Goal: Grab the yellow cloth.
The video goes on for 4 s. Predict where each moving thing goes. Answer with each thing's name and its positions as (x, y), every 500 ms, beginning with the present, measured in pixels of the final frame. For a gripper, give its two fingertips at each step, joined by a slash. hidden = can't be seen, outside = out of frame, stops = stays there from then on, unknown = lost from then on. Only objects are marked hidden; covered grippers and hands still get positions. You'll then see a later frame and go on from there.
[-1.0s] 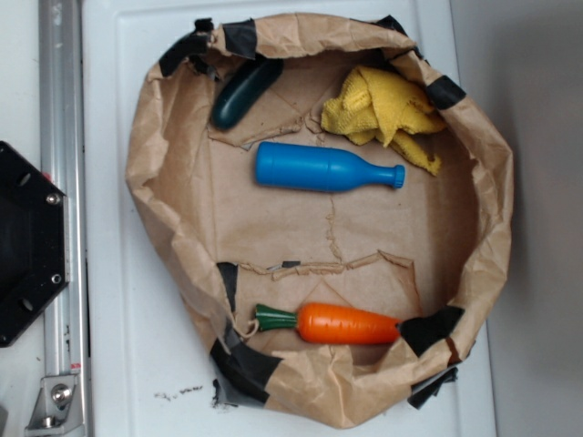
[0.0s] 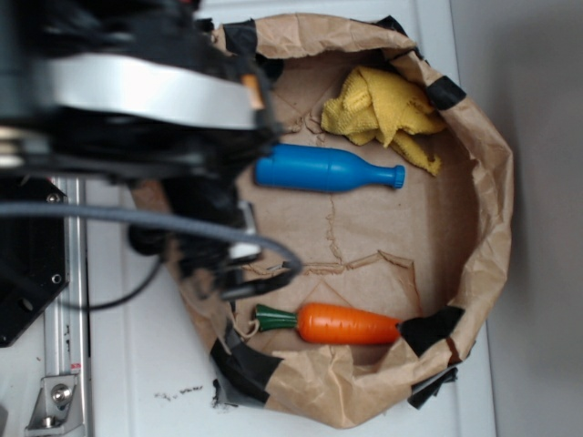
yellow cloth: (383, 113) (383, 113) (383, 113) (383, 113) (377, 111) (376, 116) (376, 118) (373, 121) (390, 218)
robot's right gripper: (241, 105)/(265, 211) (269, 87)/(294, 182) (312, 102)/(348, 183) (343, 80)/(388, 149) (330, 23)/(381, 95) (346, 31)/(389, 97) (352, 54)/(375, 90) (350, 69)/(362, 93) (363, 188)/(362, 218)

